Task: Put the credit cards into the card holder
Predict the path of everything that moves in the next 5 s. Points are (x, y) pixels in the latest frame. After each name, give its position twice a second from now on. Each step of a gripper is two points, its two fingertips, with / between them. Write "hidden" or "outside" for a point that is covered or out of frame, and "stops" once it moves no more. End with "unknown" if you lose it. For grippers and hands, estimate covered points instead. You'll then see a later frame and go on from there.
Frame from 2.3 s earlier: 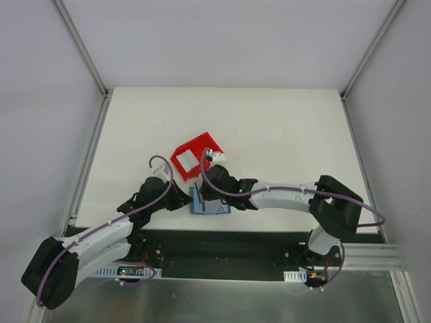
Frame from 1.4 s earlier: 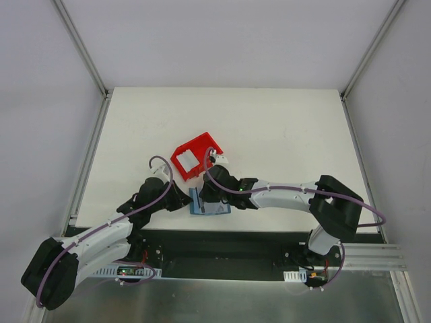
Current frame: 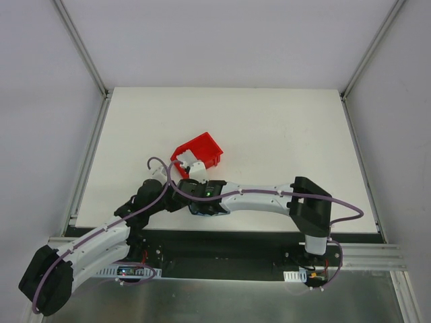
white credit card with black stripe: hidden hidden hidden (218, 201) (224, 201) (227, 201) (224, 202) (216, 200) (209, 196) (209, 194) (215, 200)
robot's left gripper: (193, 199)/(194, 199) (196, 196)/(196, 196) (198, 195)/(199, 195) (192, 199)/(192, 199) (189, 202)/(189, 202) stops
robot's right gripper: (203, 199)/(203, 199) (215, 198)/(215, 198) (212, 199)/(212, 199) (220, 194)/(220, 194) (224, 193)/(224, 193) (224, 190)/(224, 190) (223, 197)/(223, 197) (218, 198)/(218, 198) (198, 199)/(198, 199) (207, 193)/(207, 193) (213, 200)/(213, 200)

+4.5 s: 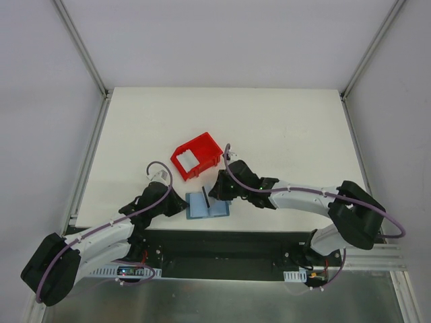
white credit card with black stripe: (211, 195) (215, 200) (223, 196) (229, 192) (229, 194) (228, 196) (225, 196) (222, 195) (222, 194) (223, 195) (219, 198)
robot's left gripper: (188, 204)/(189, 204) (189, 204)/(189, 204) (190, 203)/(190, 203) (190, 203)/(190, 203) (190, 203)/(190, 203) (190, 203)/(190, 203) (190, 203)/(190, 203) (189, 202)/(190, 202) (195, 194)/(195, 194) (194, 197)/(195, 197) (202, 199)/(202, 199)
robot's right gripper: (209, 194)/(209, 194) (214, 199)/(214, 199) (218, 195)/(218, 195) (230, 195)/(230, 195) (232, 196)/(232, 196) (228, 197)/(228, 197) (221, 193)/(221, 193) (220, 189)/(220, 189) (225, 191)/(225, 191) (224, 193)/(224, 193) (214, 201)/(214, 201)

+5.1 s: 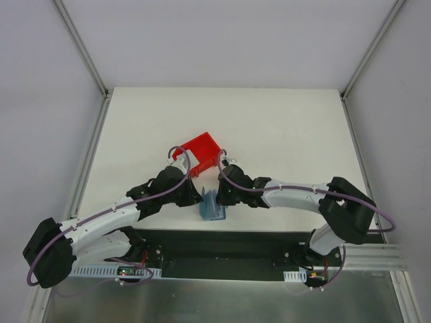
white credit card with black stripe: (219, 199) (230, 197) (227, 199) (224, 201) (216, 202) (209, 203) (220, 200) stops
robot's left gripper: (203, 199)/(203, 199) (189, 206)/(189, 206) (187, 208)/(187, 208) (187, 208)/(188, 208) (189, 207)/(189, 207) (190, 206)/(190, 206) (192, 205)/(193, 205) stops
robot's right gripper: (216, 201)/(216, 201) (230, 194)/(230, 194) (227, 195)/(227, 195) (224, 201)/(224, 201) (214, 197)/(214, 197) (208, 200)/(208, 200) (217, 199)/(217, 199) (216, 196)/(216, 196) (217, 193)/(217, 193) (215, 198)/(215, 198) (215, 199)/(215, 199)

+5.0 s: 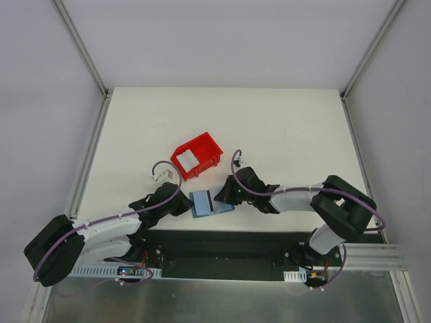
blue card holder: (212, 202) (211, 201) (210, 200) (210, 201) (210, 201) (211, 202) (211, 202) (210, 203) (210, 203) (208, 204) (203, 200)
white credit card with black stripe: (218, 199) (216, 198) (214, 197) (216, 198) (212, 200) (212, 200) (209, 202) (206, 202) (206, 203) (202, 204) (198, 200)
robot's left gripper: (193, 204)/(193, 204) (192, 204)/(192, 204) (191, 203)/(191, 203) (191, 204)/(191, 203) (191, 203)/(191, 203) (191, 203)/(191, 203) (191, 203)/(192, 203) (191, 203)/(191, 203) (191, 203)/(192, 203) (188, 205)/(188, 205) (182, 201)/(182, 201)
robot's right gripper: (215, 199)/(215, 199) (214, 199)/(214, 199) (210, 199)/(210, 199) (213, 200)/(213, 200) (210, 201)/(210, 201) (206, 200)/(210, 201) (205, 202)/(212, 202) (205, 204)/(208, 204) (205, 203)/(210, 202) (197, 166)/(209, 163) (189, 155)/(202, 152)

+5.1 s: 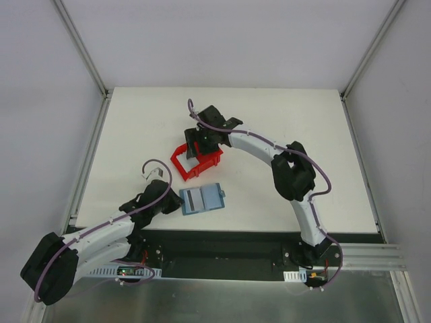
blue card holder: (202, 199) (203, 198) (203, 198) (203, 198) (203, 198) (203, 198) (206, 204) (206, 205) (208, 204) (207, 205) (205, 209)
white credit card with black stripe: (191, 157) (191, 158) (191, 158) (190, 159) (191, 157) (195, 152) (203, 174) (209, 195) (212, 203) (217, 201) (224, 195)
robot's left gripper: (182, 201)/(182, 201) (183, 200)/(183, 200) (183, 199)/(183, 199) (184, 199)/(184, 199) (184, 199)/(184, 199) (184, 199)/(184, 199) (186, 203)/(186, 202) (190, 201)/(190, 201) (196, 198)/(196, 198) (189, 205)/(189, 205) (186, 208)/(186, 208)
robot's right gripper: (189, 157)/(202, 154) (183, 159)/(197, 156) (185, 161)/(195, 159) (187, 161)/(193, 160) (189, 159)/(192, 159) (195, 151)/(195, 151) (212, 156)/(212, 156) (206, 200)/(206, 200) (209, 203)/(209, 203) (228, 192)/(228, 192) (223, 194)/(223, 194)

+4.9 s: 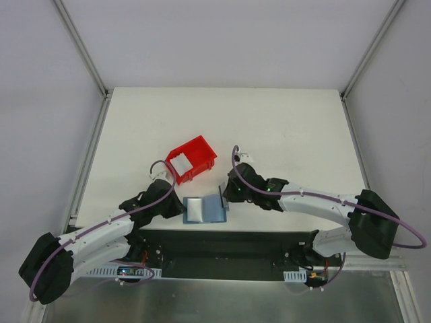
blue card holder: (205, 209) (204, 209) (204, 209) (205, 207) (207, 206) (208, 205) (209, 205) (210, 204) stops
white credit card with black stripe: (224, 195) (222, 196) (216, 202) (219, 200) (222, 198) (225, 196) (215, 198) (211, 193) (211, 191) (219, 199) (218, 199)
robot's right gripper: (224, 194)/(224, 194) (222, 196)/(222, 196) (216, 201)/(216, 201) (203, 201)/(203, 201) (201, 190)/(201, 190) (224, 195)/(224, 195) (216, 198)/(216, 198) (195, 195)/(195, 195) (213, 188)/(213, 188) (217, 198)/(217, 198) (214, 198)/(214, 198)

